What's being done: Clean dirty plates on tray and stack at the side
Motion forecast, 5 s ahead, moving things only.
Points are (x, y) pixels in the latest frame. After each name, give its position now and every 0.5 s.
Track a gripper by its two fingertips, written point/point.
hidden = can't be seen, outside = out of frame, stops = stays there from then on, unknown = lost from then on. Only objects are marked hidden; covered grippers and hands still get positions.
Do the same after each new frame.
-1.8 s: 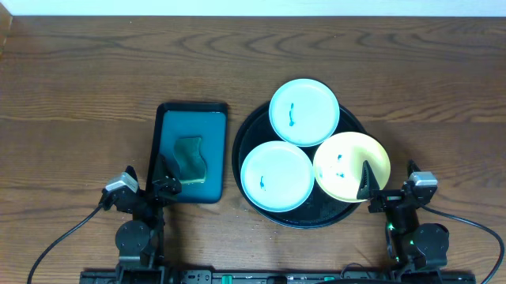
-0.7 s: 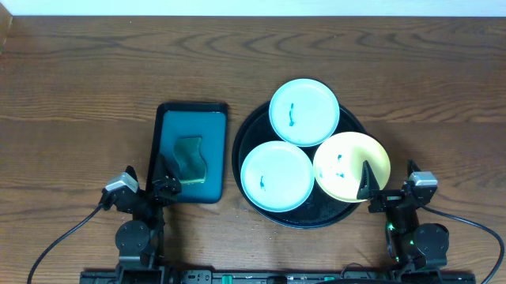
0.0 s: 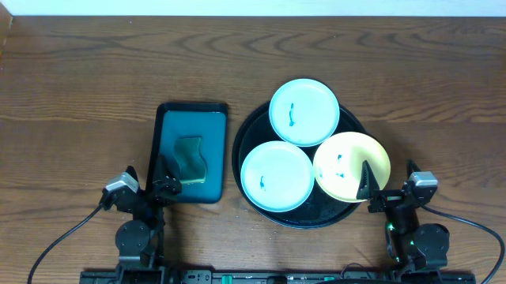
green and yellow sponge: (190, 160) (190, 160) (190, 160) (190, 160) (194, 158) (199, 157) (207, 155) (242, 159) (266, 166) (254, 165) (258, 158)
light blue plate: (277, 176) (277, 176) (277, 176) (277, 176) (276, 175) (276, 175) (275, 173) (273, 170) (273, 170) (270, 168) (273, 164)
light blue plate: (304, 112) (304, 112) (304, 112) (304, 112) (305, 112) (306, 112) (307, 111) (309, 110) (309, 110) (310, 110) (318, 110)
robot's left gripper: (134, 159)/(165, 152) (135, 151)/(168, 146) (152, 135)/(186, 126) (184, 152)/(205, 145) (198, 155)/(200, 155) (192, 149)/(195, 148) (216, 151)/(219, 151) (251, 144)/(254, 144) (284, 169)/(286, 169) (255, 167)/(258, 167) (263, 156)/(265, 156)
robot's right gripper: (367, 162)/(407, 160) (363, 161)/(403, 156) (347, 124)/(385, 126) (316, 146)/(349, 145) (300, 161)/(326, 155) (303, 179)/(316, 179) (304, 183)/(309, 184) (307, 171)/(307, 171) stops

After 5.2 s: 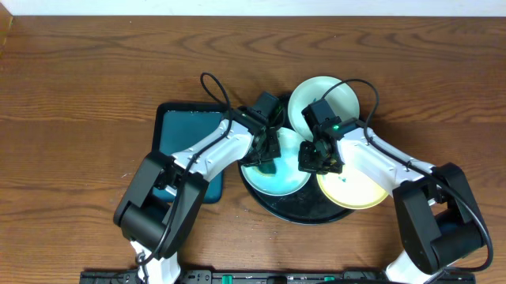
green and yellow sponge: (265, 155) (281, 156) (264, 153) (224, 140) (200, 156) (186, 167) stops
light blue plate: (276, 162) (281, 161) (281, 161) (279, 161) (285, 147) (291, 136) (294, 130) (296, 128) (344, 124) (404, 119) (429, 148)
robot's left gripper: (279, 154)/(281, 154) (298, 157)/(299, 157) (271, 161)/(273, 161) (234, 127)/(236, 127) (178, 139)/(189, 135) (184, 139)/(202, 134) stops
robot's right gripper: (309, 167)/(309, 167) (315, 166)/(315, 166) (314, 166)/(314, 166) (312, 165)/(312, 165) (314, 142)/(314, 142) (329, 128)/(329, 128) (327, 128)/(327, 128) (329, 127)/(329, 127) (342, 125)/(342, 125) (441, 135)/(441, 135) (456, 161)/(463, 172)

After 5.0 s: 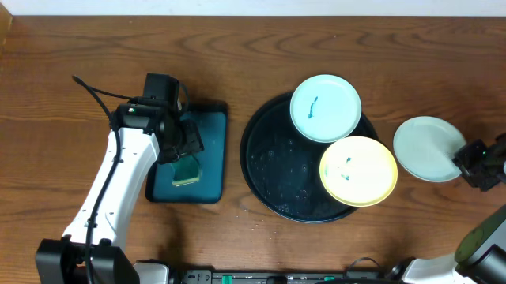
green and yellow sponge: (186, 168) (186, 168) (186, 168) (186, 168) (185, 166) (188, 165) (220, 154) (278, 164) (304, 167) (289, 164) (293, 160)
yellow plate: (359, 171) (359, 171) (354, 169) (319, 164) (306, 170) (308, 173) (309, 173) (309, 172) (308, 172) (305, 170) (303, 169)
light blue plate: (326, 108) (326, 108) (319, 103) (318, 103) (318, 103) (318, 103) (318, 102) (317, 102) (316, 102) (319, 102) (323, 102)
robot's left gripper: (185, 139)/(206, 133) (184, 140)/(207, 133) (184, 140)/(207, 133) (183, 141)/(206, 135) (184, 155)/(197, 151) (192, 154)/(194, 154) (236, 144)/(238, 144) (309, 167)/(311, 167) (318, 169)/(320, 169) (287, 162)/(289, 161) (326, 158)/(328, 158)
robot's right gripper: (456, 161)/(463, 172) (400, 146)/(413, 153) (390, 178)/(390, 178) (358, 166)/(358, 166) (340, 172)/(340, 172) (345, 172)/(345, 172) (343, 173)/(343, 173) (342, 172)/(342, 172) (342, 172)/(342, 172) (337, 174)/(337, 174) (337, 173)/(337, 173)

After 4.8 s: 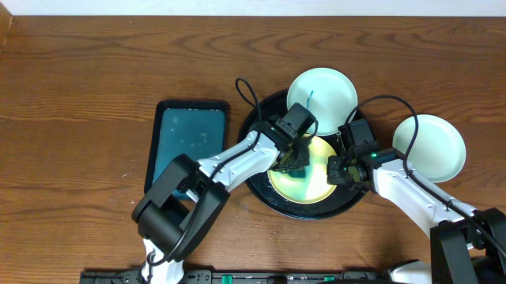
green and yellow sponge: (296, 159) (289, 160) (281, 161) (272, 158) (207, 151) (183, 163) (196, 174) stops
yellow plate: (303, 169) (302, 169) (301, 169) (304, 171) (312, 161) (312, 144) (305, 140) (307, 140) (309, 140) (316, 140) (381, 129)
robot's left gripper: (309, 158)/(311, 158) (332, 162)/(334, 162) (295, 162)/(297, 162) (280, 157)/(282, 157) (208, 134)/(212, 134) (178, 135)/(190, 132) (177, 136)/(194, 131) stops
robot's right gripper: (337, 173)/(337, 173) (337, 173)/(337, 173) (336, 173)/(336, 173) (336, 174)/(336, 174) (349, 155)/(349, 155) (346, 134)/(346, 134) (332, 136)/(332, 136) (331, 135)/(331, 135) (331, 135)/(331, 135) (335, 133)/(335, 133) (412, 132)/(412, 132)

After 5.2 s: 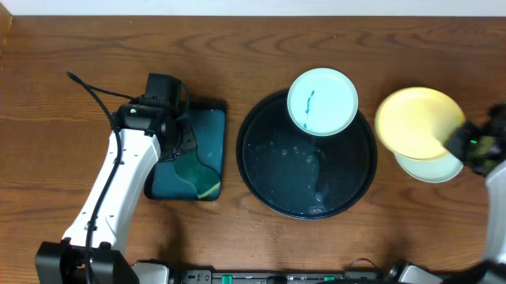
green and yellow sponge: (196, 174) (196, 174) (196, 174) (196, 174) (196, 174) (196, 174) (196, 174) (197, 175) (199, 168) (201, 159) (258, 161)
yellow plate: (420, 123) (429, 148) stops
light blue plate: (323, 102) (323, 102) (323, 102) (320, 102) (318, 128) (317, 161) stops
robot's left gripper: (176, 137)/(195, 132) (176, 137)/(195, 132) (176, 137)/(195, 132) (176, 137)/(195, 132) (175, 141)/(194, 135) (181, 163)/(198, 155) (202, 164)/(204, 163) (190, 166)/(207, 161) (202, 166)/(203, 165) (200, 146)/(202, 145) (268, 132)/(270, 132)
robot's right gripper: (457, 142)/(457, 142) (456, 141)/(470, 159) (373, 92)/(392, 95) (347, 101)/(355, 101) (361, 125)/(361, 125) (352, 166)/(352, 166) (344, 166)/(354, 168) (345, 154)/(361, 156) (345, 150)/(367, 153) (343, 157)/(356, 158) (345, 158)/(345, 158)

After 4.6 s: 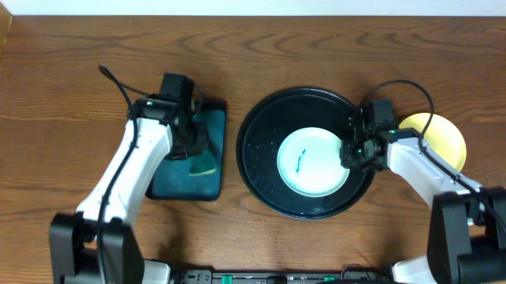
green and yellow sponge: (202, 157) (272, 161) (308, 163) (295, 160) (315, 159) (295, 159) (271, 155) (226, 147) (193, 159) (193, 164) (193, 164)
robot's left gripper: (205, 138)/(207, 137) (287, 135)/(289, 135) (326, 161)/(327, 162) (290, 156)/(292, 156) (328, 147)/(330, 147) (300, 153)/(302, 154) (279, 147)/(281, 147) (223, 118)/(225, 118) (188, 140)/(200, 137) (199, 132)/(222, 129) (201, 132)/(229, 128)
robot's right gripper: (343, 158)/(350, 159) (345, 159)/(345, 159) (345, 160)/(345, 160) (342, 163)/(342, 163) (341, 164)/(341, 164) (341, 164)/(341, 164) (339, 164)/(339, 164) (341, 156)/(341, 156) (356, 132)/(356, 132) (343, 150)/(352, 150) (339, 155)/(339, 155)

